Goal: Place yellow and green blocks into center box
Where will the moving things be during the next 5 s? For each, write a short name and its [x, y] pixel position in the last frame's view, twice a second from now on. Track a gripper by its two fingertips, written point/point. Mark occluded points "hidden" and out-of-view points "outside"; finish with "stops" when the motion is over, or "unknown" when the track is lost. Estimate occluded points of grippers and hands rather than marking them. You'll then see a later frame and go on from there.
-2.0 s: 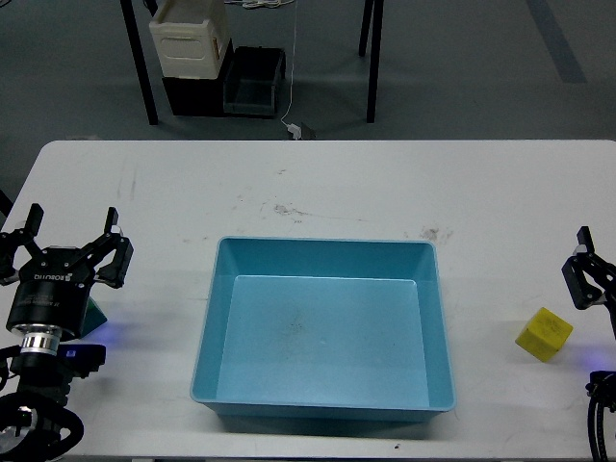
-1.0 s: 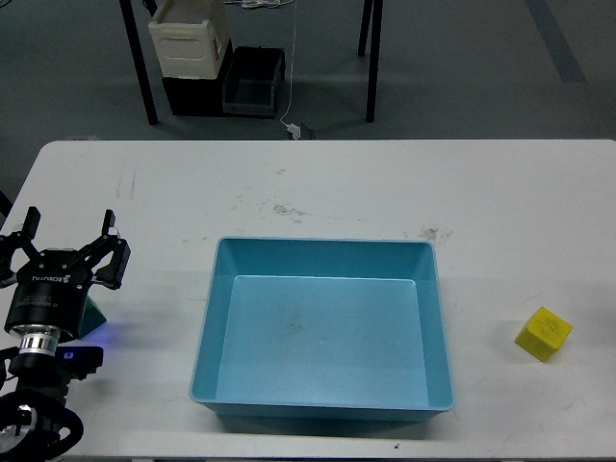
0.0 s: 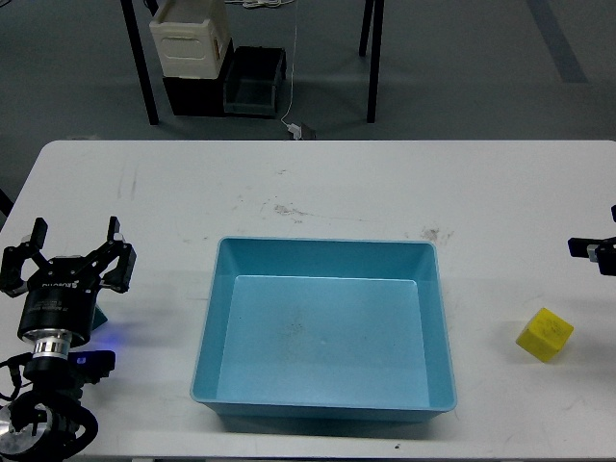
yellow block: [544, 335] [544, 335] [544, 335] [544, 335] [544, 333] [543, 328] [540, 320] [504, 134] [441, 205] [378, 281] [346, 325]
left gripper: [40, 219]/[115, 218] [43, 223]/[116, 221] [46, 226]/[118, 223] [47, 229]/[118, 226] [47, 230]/[118, 226] [47, 230]/[118, 227] [46, 231]/[117, 227] [43, 228]/[116, 223] [28, 223]/[102, 217] [12, 217]/[88, 211] [0, 209]/[71, 202]
right gripper: [570, 247]/[613, 213] [575, 315]/[614, 275] [551, 336]/[583, 294] [529, 338]/[559, 296] [528, 341]/[557, 301] [530, 343]/[559, 308] [529, 339]/[558, 306] [488, 160]/[521, 120] [433, 230]/[455, 189] [379, 304]/[388, 261] [343, 342]/[348, 298]

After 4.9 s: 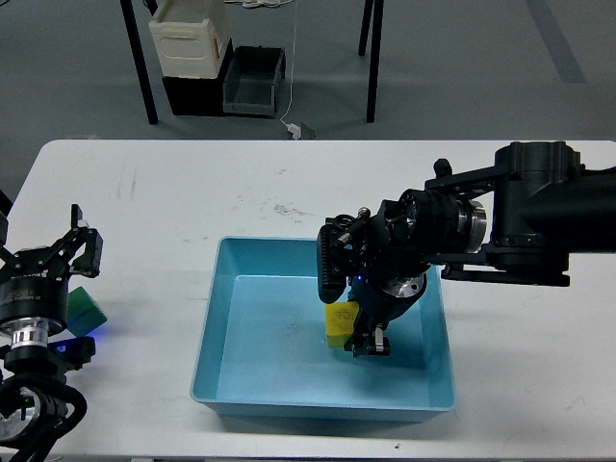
left gripper: [0, 213]/[76, 206] [0, 191]/[48, 182] [0, 143]/[0, 133] outside [5, 23]/[6, 58] [80, 111]/[111, 129] [106, 231]/[139, 273] [94, 262]/[125, 306] [83, 267]/[116, 307] [73, 276]/[106, 313] [68, 287]/[100, 324]
right gripper: [350, 346]/[353, 304] [312, 319]/[326, 273] [235, 230]/[269, 195] [258, 33]/[289, 53] [496, 28]/[473, 79] [568, 156]/[598, 125] [605, 204]/[614, 184] [612, 217]/[614, 205] [614, 221]/[614, 211] outside outside

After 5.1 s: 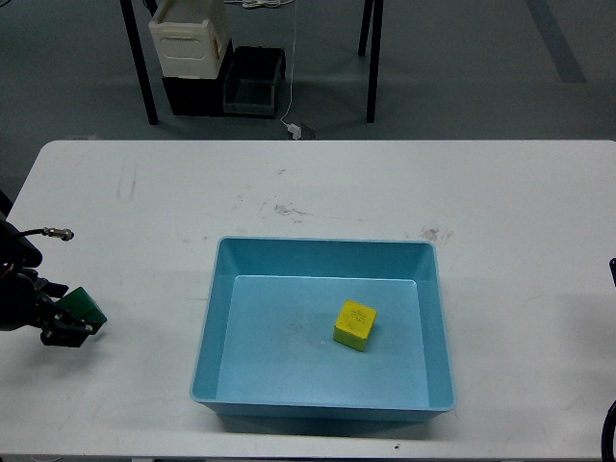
green block: [80, 311] [79, 289] [94, 227] [188, 186] [310, 274] [294, 306] [304, 336] stops
left gripper: [67, 290]/[98, 326] [64, 277]/[95, 305] [79, 219]/[109, 245] [170, 175]/[200, 212] [300, 253]/[315, 297] [286, 281]/[297, 322] [300, 264]/[311, 310] [295, 157]/[328, 185] [134, 69]/[185, 119] [95, 131]/[158, 161] [68, 192]/[140, 203]
right gripper: outside outside outside outside outside outside outside outside [612, 181]/[614, 179] [593, 192]/[614, 191] [579, 202]/[614, 201]

